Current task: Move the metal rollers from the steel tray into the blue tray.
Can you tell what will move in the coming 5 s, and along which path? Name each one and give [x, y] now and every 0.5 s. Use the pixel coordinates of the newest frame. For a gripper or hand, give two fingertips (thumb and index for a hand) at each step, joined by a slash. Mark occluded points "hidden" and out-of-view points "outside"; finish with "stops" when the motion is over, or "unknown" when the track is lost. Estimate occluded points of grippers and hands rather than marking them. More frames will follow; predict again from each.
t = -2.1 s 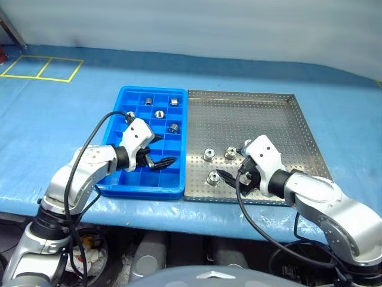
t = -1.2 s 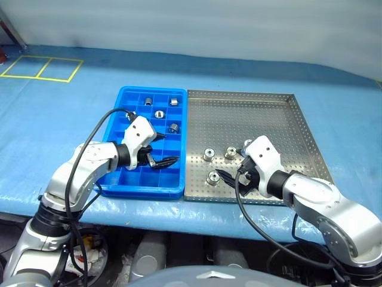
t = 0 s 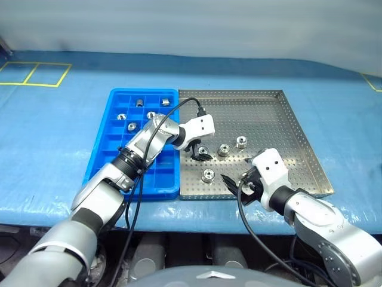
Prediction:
metal roller: [203, 152] [202, 147] [191, 124] [153, 113] hidden hidden [113, 142] [111, 143] [109, 144] [109, 144] hidden
metal roller: [208, 176] [208, 176] [208, 175] [213, 175] hidden [218, 176] [211, 176] [206, 175] [205, 171] [208, 149] [178, 128]
metal roller: [241, 142] [241, 142] [240, 142] hidden [252, 146] [253, 146] [246, 144] [239, 141] [237, 141] [237, 141] [246, 144]
metal roller: [264, 154] [264, 154] hidden [269, 157] [275, 161] [276, 161] [268, 157] [262, 153] [260, 152] [260, 152] [268, 157]
left gripper: [207, 141]/[213, 158] [204, 141]/[209, 155] [191, 119]/[199, 130] [143, 113]/[156, 119] [118, 135]/[132, 139] [141, 120]/[161, 130] [185, 129]/[201, 148] [206, 153]/[210, 176] [208, 164]/[206, 185] [209, 142]/[213, 156] [173, 123]/[187, 132]
right gripper: [221, 174]/[244, 160] [221, 172]/[244, 157] [213, 166]/[236, 150] [192, 165]/[212, 144] [184, 168]/[201, 145] [193, 169]/[212, 147] [215, 177]/[237, 160] [224, 181]/[249, 167] [220, 177]/[246, 164] [212, 171]/[236, 154] [193, 167]/[211, 146]

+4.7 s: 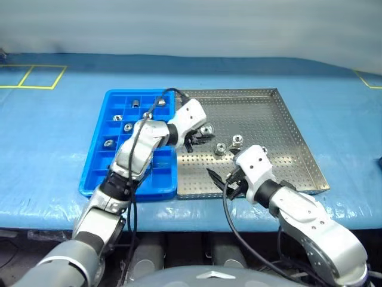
metal roller: [109, 144] hidden hidden hidden hidden [108, 145] [107, 146] [107, 146] [109, 145] hidden [144, 133]
metal roller: [207, 130] [158, 127] [149, 139] [142, 150] [142, 155] [130, 158] [124, 161] [123, 162] hidden [143, 153] [153, 151]
metal roller: [220, 149] hidden hidden [240, 155] hidden [220, 149] [219, 150] [219, 141] [205, 115] [156, 129] [132, 149]
metal roller: [237, 141] [251, 146] [255, 148] [258, 149] [256, 148] [244, 143] [237, 141] [236, 140] [238, 141] [253, 146] [268, 154]
metal roller: [260, 152] [274, 160] [278, 163] [282, 164] [278, 163] [267, 157] [259, 152] [259, 152] hidden [279, 163] [291, 171]
left gripper: [203, 124]/[215, 136] [153, 123]/[168, 130] [143, 135]/[158, 141] [135, 144]/[152, 151] [160, 124]/[180, 139] [201, 121]/[216, 139] [220, 135]/[230, 150] [221, 135]/[230, 147] [204, 107]/[217, 119] [153, 122]/[169, 130] [127, 143]/[144, 148]
right gripper: [207, 168]/[229, 150] [183, 166]/[199, 143] [181, 169]/[196, 145] [179, 171]/[194, 146] [194, 168]/[212, 147] [218, 171]/[242, 156] [229, 171]/[256, 160] [227, 167]/[255, 154] [213, 161]/[237, 143] [180, 161]/[196, 138] [164, 166]/[178, 140]

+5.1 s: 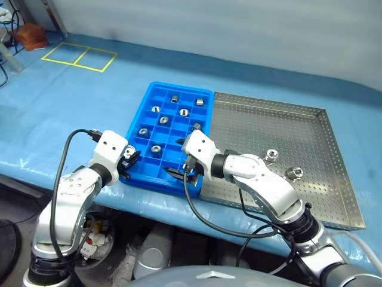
metal roller: [144, 133] [155, 130] [155, 130] [134, 136] [115, 142] [111, 144] [111, 144] [120, 140] [136, 135] [148, 131] [146, 132]
metal roller: [156, 151] [166, 149] [166, 149] hidden [128, 159] [127, 159] [126, 160] hidden [153, 152] [159, 150] [160, 150]
metal roller: [129, 152] [139, 160] [143, 162] hidden [107, 178] [107, 179] [106, 179] [114, 175] hidden hidden hidden
metal roller: [271, 156] [283, 163] [284, 163] hidden [241, 142] [237, 141] [227, 135] [193, 122] [175, 129] [183, 138] [181, 141]
metal roller: [294, 173] [307, 183] [307, 184] hidden hidden hidden [262, 154] [272, 159] [289, 171] [301, 179] [298, 177]
metal roller: hidden hidden hidden [261, 188] [249, 182] [246, 180] [245, 179] hidden [272, 195] [279, 200] [280, 200]
left gripper: [124, 147]/[141, 151] [128, 147]/[148, 157] [143, 125]/[167, 140] [180, 121]/[202, 139] [198, 135]/[218, 156] [204, 147]/[222, 170] [199, 147]/[218, 169] [168, 137]/[191, 156] [150, 138]/[174, 154] [149, 138]/[173, 155] [157, 137]/[181, 155]
right gripper: [162, 167]/[176, 141] [165, 168]/[179, 143] [178, 154]/[196, 131] [223, 134]/[251, 125] [233, 135]/[259, 133] [230, 138]/[248, 137] [221, 135]/[236, 131] [187, 124]/[199, 117] [168, 131]/[181, 123] [175, 138]/[191, 131] [183, 133]/[207, 126]

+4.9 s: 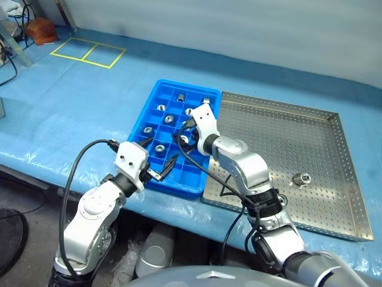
metal roller: [149, 131] [133, 135] [111, 143] [110, 144] [110, 144] [110, 144] [117, 142] [129, 137] [130, 136] [118, 141] [112, 143]
metal roller: [160, 150] hidden [128, 160] [127, 160] [127, 160] [127, 160] hidden [147, 153] [148, 152] hidden hidden
metal roller: hidden [125, 169] [107, 178] [106, 179] [106, 179] [105, 179] [111, 176] hidden hidden [109, 178] [108, 178]
metal roller: [184, 141] [169, 143] hidden [149, 146] [149, 146] [148, 146] [154, 145] [165, 143] [166, 143] [156, 145] [151, 146]
metal roller: [301, 179] [286, 168] hidden hidden hidden hidden [190, 130] [184, 146] [178, 156] [169, 159] hidden
metal roller: [280, 200] hidden [248, 180] [247, 180] [247, 180] hidden hidden hidden hidden hidden hidden
left gripper: [153, 138]/[178, 154] [170, 137]/[192, 155] [183, 138]/[203, 158] [189, 141]/[208, 163] [188, 141]/[208, 164] [184, 140]/[205, 161] [163, 139]/[186, 157] [151, 143]/[174, 161] [153, 145]/[176, 164] [166, 143]/[187, 164] [173, 143]/[192, 165]
right gripper: [173, 135]/[196, 127] [224, 125]/[254, 121] [264, 132]/[291, 141] [250, 137]/[276, 149] [256, 146]/[272, 154] [234, 139]/[249, 140] [190, 132]/[206, 128] [176, 147]/[191, 141] [184, 156]/[203, 148] [211, 158]/[237, 150] [226, 167]/[254, 160]
human hand: outside outside outside outside outside outside outside outside outside [338, 57]/[304, 69] [262, 103]/[242, 105]

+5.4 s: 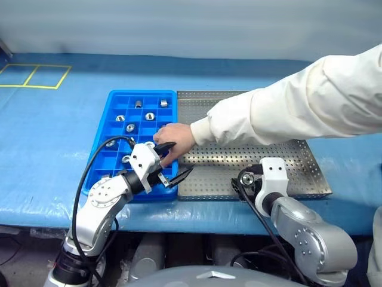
metal roller: [110, 143] [111, 144] [115, 143] [130, 138] [147, 132] [154, 130] [136, 135] [113, 144] [98, 151] [91, 156] [89, 157]
metal roller: [127, 160] [127, 160] [127, 160] hidden [159, 150] [165, 149] hidden hidden [115, 166] [109, 170] [107, 171]
metal roller: [106, 179] [106, 179] [106, 179] hidden [137, 164] [143, 161] hidden hidden [95, 188] [89, 193] [88, 195]
metal roller: [149, 146] [149, 146] [153, 146] [166, 144] [182, 142] [188, 142] [172, 143] hidden hidden [131, 153] [130, 154]
metal roller: hidden hidden [249, 142] hidden hidden hidden [258, 182] [249, 176] [237, 169] [231, 166] [227, 160]
metal roller: [247, 179] [245, 179] [231, 171] [205, 158] [193, 158] [200, 159] [186, 159] [167, 161] [155, 163] [149, 164] [147, 164]
left gripper: [176, 143]/[194, 167] [175, 143]/[194, 165] [162, 144]/[184, 165] [146, 145]/[170, 163] [140, 146]/[166, 163] [150, 142]/[174, 161] [171, 133]/[191, 154] [201, 128]/[217, 151] [226, 136]/[238, 157] [233, 152]/[242, 169] [229, 153]/[236, 167]
right gripper: [232, 179]/[258, 172] [232, 177]/[253, 173] [219, 170]/[236, 164] [191, 157]/[209, 149] [179, 157]/[198, 150] [191, 158]/[208, 147] [213, 150]/[238, 139] [235, 157]/[265, 149] [247, 169]/[279, 164] [252, 174]/[286, 171] [247, 170]/[280, 167]
human hand: [162, 166]/[159, 154] [199, 157]/[190, 147] [252, 154]/[244, 147] [251, 167]/[246, 160] outside outside outside outside outside outside outside

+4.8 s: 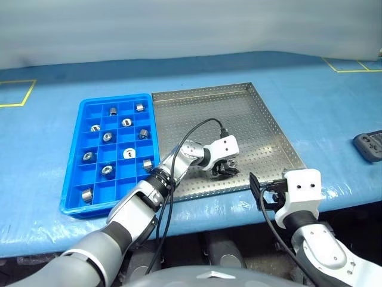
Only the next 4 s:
metal roller: [89, 157] [91, 156] [105, 148] [117, 142] [119, 142] [121, 141] [122, 141] [117, 142] [113, 143]
metal roller: [88, 195] [90, 193] [98, 185] hidden hidden hidden hidden hidden hidden
metal roller: [130, 154] [130, 154] hidden [155, 145] [157, 145] [158, 145] [160, 145] hidden hidden
metal roller: [230, 165] [218, 148] [191, 121] [162, 138] [158, 154] [155, 171] [152, 180] [149, 181] [146, 182]
metal roller: [147, 164] [150, 164] [161, 161] [170, 159] [172, 159] [174, 159] [174, 159] [171, 160] [168, 161]
left gripper: [232, 158]/[240, 172] [220, 141]/[228, 153] [192, 112]/[203, 123] [161, 129]/[175, 139] [157, 143]/[173, 154] [153, 157]/[172, 169] [154, 154]/[174, 171] [161, 139]/[181, 156] [168, 127]/[186, 144]
right gripper: [251, 173]/[284, 170] [238, 164]/[270, 159] [209, 152]/[236, 139] [185, 156]/[207, 137] [182, 161]/[202, 140] [178, 166]/[196, 144] [180, 168]/[197, 146] [197, 167]/[218, 148] [213, 166]/[238, 151]

